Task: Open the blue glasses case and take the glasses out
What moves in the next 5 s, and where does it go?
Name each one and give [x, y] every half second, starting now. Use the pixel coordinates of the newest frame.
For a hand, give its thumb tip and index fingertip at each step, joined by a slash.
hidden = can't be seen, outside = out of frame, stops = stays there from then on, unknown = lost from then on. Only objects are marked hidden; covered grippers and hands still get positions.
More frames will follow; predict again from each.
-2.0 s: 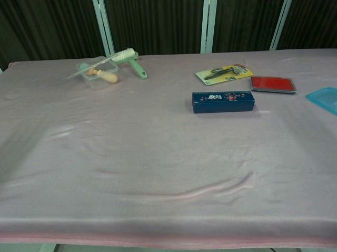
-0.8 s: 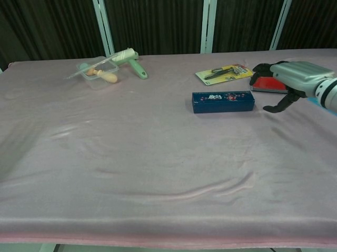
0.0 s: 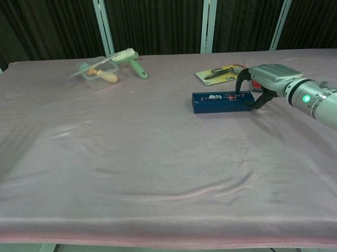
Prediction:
blue glasses case: [223, 102] [224, 103] [225, 102] [224, 98] [223, 99] [223, 100] [223, 100] [217, 103] [203, 113] [218, 128] [233, 125]
round wire-frame glasses: hidden hidden hidden hidden hidden hidden hidden hidden hidden [226, 120] [227, 113]
silver five-fingered robot hand: [245, 103]/[237, 93] [245, 101]/[239, 93] [242, 93]/[237, 89] [235, 87]/[226, 69] [226, 89]/[215, 65] [223, 98]/[209, 79] [221, 109]/[209, 95] [208, 119]/[195, 104] [218, 135]/[199, 120] [270, 142]/[245, 127] [264, 124]/[250, 116]

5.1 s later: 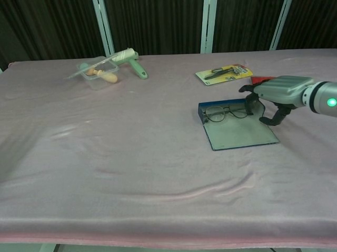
blue glasses case: [236, 124] [236, 124] [236, 123] [236, 123] [236, 122] [236, 119] [238, 112] [240, 112] [245, 107] [260, 97] [250, 101]
round wire-frame glasses: [227, 112] [227, 113] [227, 112] [227, 112] [227, 111] [228, 108] [232, 101] [238, 114] [248, 137] stops
silver five-fingered robot hand: [260, 119]/[249, 113] [252, 107]/[239, 98] [237, 100]/[225, 90] [228, 105]/[220, 97] [226, 104]/[222, 100] [227, 101]/[223, 96] [231, 92]/[227, 85] [232, 91]/[228, 85] [239, 87]/[236, 79] [257, 78]/[252, 66] [253, 86]/[237, 54]

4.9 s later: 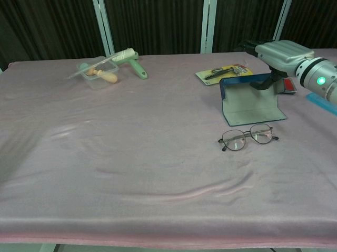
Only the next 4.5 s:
blue glasses case: [251, 99] [244, 107] stops
round wire-frame glasses: [248, 138] [248, 138] [248, 138] [248, 137] [249, 138] [249, 138] [213, 134] [168, 135] [160, 128] [160, 127]
silver five-fingered robot hand: [251, 83]/[238, 49] [260, 98]/[234, 72] [257, 124]/[242, 111] [252, 134]/[245, 129] [248, 134]/[245, 132] [247, 134]/[245, 132] [213, 131]/[212, 130] [166, 132]/[165, 130] [163, 118]/[149, 93] [260, 107]/[235, 63]

